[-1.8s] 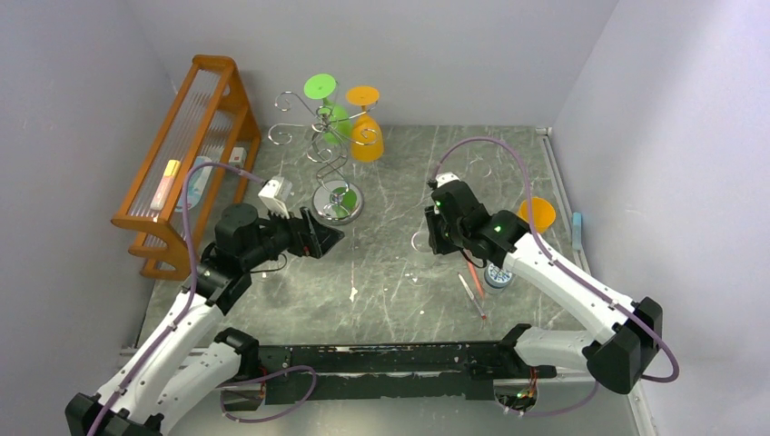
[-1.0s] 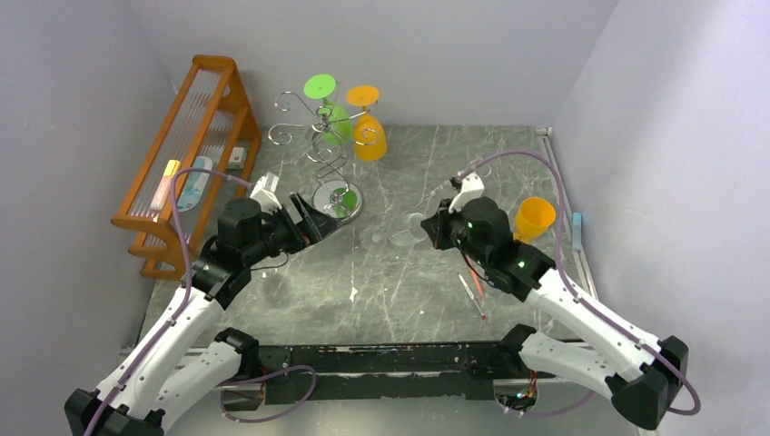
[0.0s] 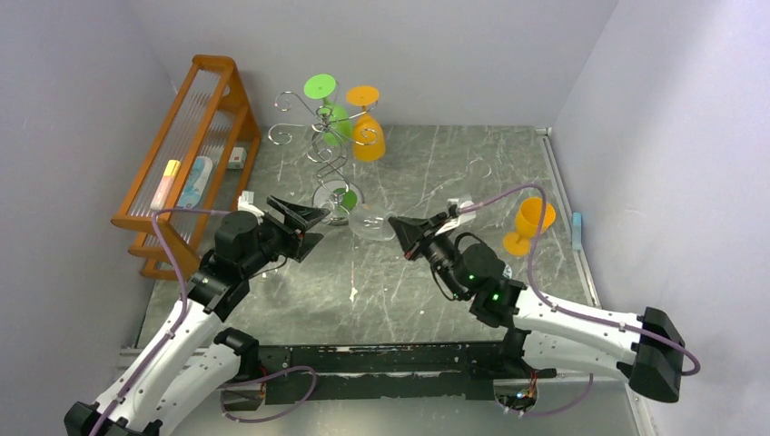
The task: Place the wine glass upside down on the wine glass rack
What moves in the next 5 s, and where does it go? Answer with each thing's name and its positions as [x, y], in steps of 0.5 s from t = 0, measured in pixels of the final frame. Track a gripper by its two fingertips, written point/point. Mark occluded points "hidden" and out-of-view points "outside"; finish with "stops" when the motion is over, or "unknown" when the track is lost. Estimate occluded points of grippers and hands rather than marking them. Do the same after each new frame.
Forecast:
clear wine glass: [363, 219] [342, 232] [335, 233] [331, 232] [329, 222] [332, 215] [335, 215] [337, 219] [354, 220] [361, 219] [362, 218]
robot's left gripper: [320, 233]/[326, 210] [320, 231]/[323, 212] [324, 217]/[324, 215] [326, 210]/[326, 209] [330, 206]/[331, 206] [344, 212]/[345, 213] [347, 216]/[347, 218] [348, 219]/[349, 222] [338, 209]/[348, 233] [334, 191]/[345, 190] [350, 208]/[355, 205]
robot's right gripper: [393, 216]/[393, 216] [367, 232]/[367, 232] [359, 237]/[359, 237] [365, 254]/[382, 242] [359, 256]/[378, 236] [344, 204]/[363, 202] [344, 201]/[354, 205] [348, 203]/[348, 203] [365, 199]/[365, 199] [373, 203]/[373, 203] [372, 202]/[372, 202]

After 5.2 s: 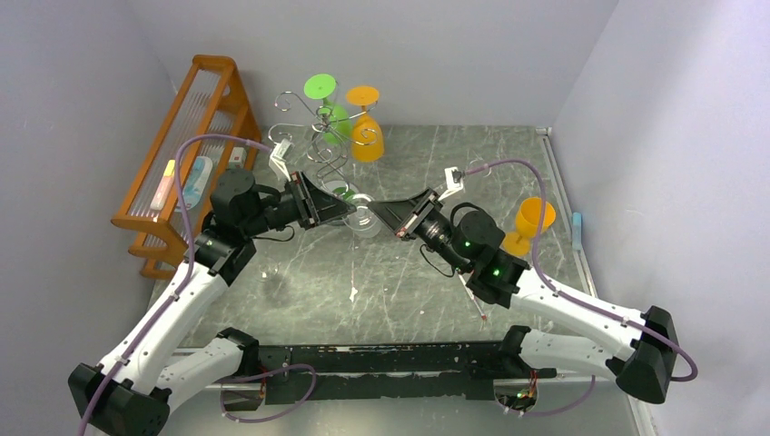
clear wine glass: [362, 218] [360, 217] [359, 216] [359, 216] [359, 216] [363, 212] [386, 183] [392, 149] [380, 143] [371, 146] [362, 155]
robot's left gripper: [352, 207]/[354, 206] [353, 208]/[353, 208] [352, 207]/[352, 207] [351, 207]/[351, 207] [351, 208]/[351, 208] [349, 213]/[351, 202] [325, 210]/[340, 198] [308, 206]/[333, 204] stops
robot's right gripper: [371, 203]/[371, 203] [379, 203]/[391, 203] [374, 233]/[389, 213] [359, 234]/[364, 223] [359, 227]/[360, 225] [363, 224]/[363, 224] [388, 194]/[388, 194] [390, 147]/[391, 147] [377, 141]/[377, 141] [366, 142]/[366, 141] [355, 148]/[355, 148]

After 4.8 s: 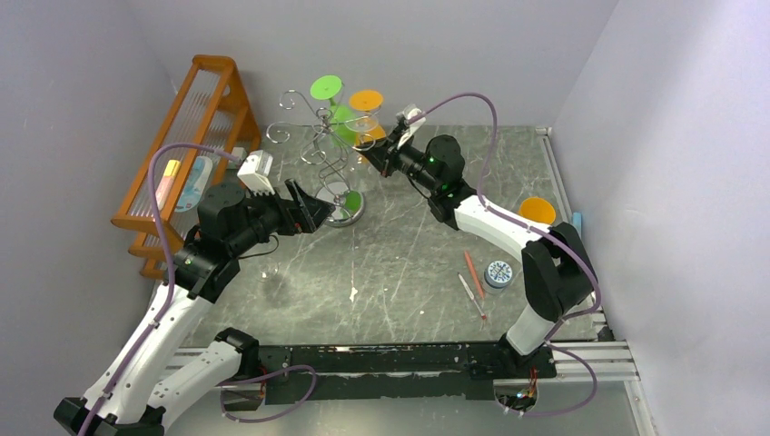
clear wine glass: [363, 149] [360, 168] [368, 165] [374, 147] [386, 136] [387, 143] stops
clear wine glass: [263, 259] [263, 259] [263, 259] [263, 259] [263, 259] [263, 259] [263, 259] [263, 259] [263, 259] [263, 259] [304, 250]
robot's left gripper: [304, 206]/[331, 205] [304, 207]/[331, 206] [304, 208]/[331, 206] [303, 209]/[331, 207] [303, 209]/[330, 207] [298, 209]/[327, 206] [281, 201]/[314, 198] [248, 219]/[282, 212] [250, 234]/[273, 230] [260, 239]/[264, 238] [294, 236]/[295, 236]
robot's right gripper: [358, 145]/[358, 145] [354, 156]/[354, 156] [366, 156]/[366, 156] [371, 142]/[371, 142] [386, 129]/[386, 129] [386, 143]/[388, 141] [386, 158]/[404, 143] [419, 178]/[445, 172] [423, 199]/[444, 199] [425, 203]/[438, 203] [415, 205]/[431, 208]

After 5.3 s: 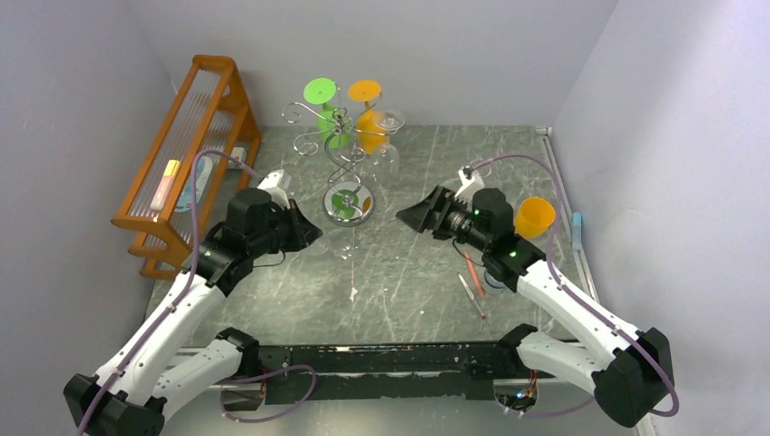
clear wine glass: [327, 245] [357, 247] [360, 246] [362, 245] [366, 243] [370, 239] [374, 236] [384, 243] [376, 252] [375, 246] [378, 236]
robot's left gripper: [318, 232]/[319, 232] [343, 239]/[343, 239] [343, 240]/[344, 240] [347, 238]/[348, 239] [349, 238]/[350, 239] [345, 244]/[356, 248] [323, 236]/[341, 239] [342, 226]/[358, 232] [362, 224]/[370, 241] [368, 227]/[371, 223] [369, 224]/[370, 219]
robot's right gripper: [398, 214]/[414, 219] [382, 233]/[390, 241] [377, 234]/[383, 247] [368, 228]/[371, 240] [367, 232]/[367, 237] [368, 229]/[368, 229] [381, 218]/[381, 218] [385, 225]/[385, 225] [369, 239]/[369, 238] [369, 229]/[369, 228] [372, 232]/[372, 232]

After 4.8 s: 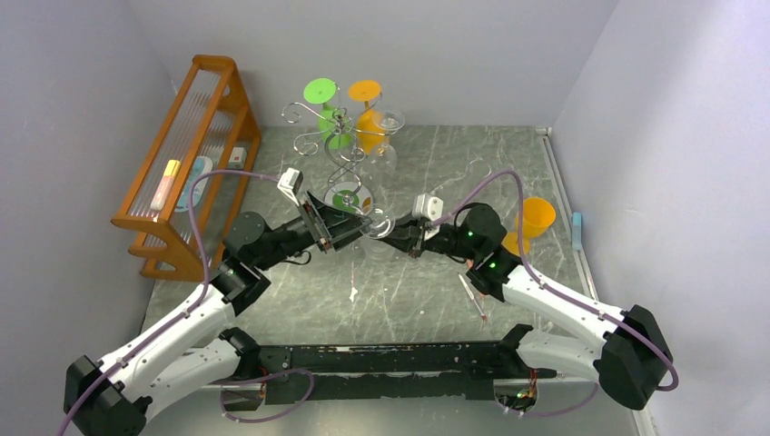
clear wine glass: [378, 237] [378, 234] [377, 235] [375, 234] [379, 229] [388, 207] [374, 174] [358, 172] [346, 181] [354, 184] [357, 181]
robot's left gripper: [369, 226]/[370, 218] [371, 225]/[372, 224] [370, 225]/[370, 225] [370, 224]/[370, 224] [363, 221]/[366, 217] [316, 203]/[337, 199] [281, 204]/[314, 202] [274, 205]/[308, 202] stops
robot's right gripper: [371, 231]/[371, 231] [372, 236]/[372, 236] [374, 245]/[378, 230] [374, 245]/[376, 234] [377, 232]/[377, 232] [388, 200]/[388, 200] [373, 163]/[373, 163] [357, 161]/[357, 161] [344, 168]/[344, 168] [352, 173]/[353, 173] [355, 171]/[362, 166]

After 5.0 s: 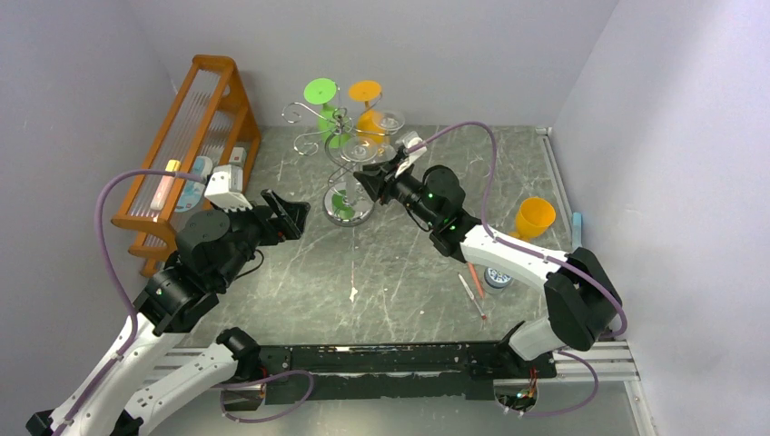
clear wine glass: [472, 189] [472, 189] [472, 189] [472, 189] [471, 189] [468, 187] [466, 164] [463, 136] [468, 126] [456, 135] [446, 139]
robot's left gripper: [274, 207]/[307, 203] [260, 199]/[297, 195] [233, 185]/[274, 184] [255, 195]/[294, 196] [259, 197]/[297, 197] [267, 199]/[304, 199] [273, 199]/[309, 199] [315, 182]/[343, 185] [367, 146]/[384, 142] [417, 136]/[429, 129] [429, 113]/[430, 112]
robot's right gripper: [355, 171]/[362, 166] [373, 185]/[386, 174] [447, 158]/[472, 159] [467, 161]/[482, 166] [462, 161]/[473, 164] [469, 165]/[469, 165] [469, 153]/[469, 153] [485, 143]/[485, 143] [506, 149]/[506, 149] [498, 159]/[498, 159] [492, 166]/[492, 166]

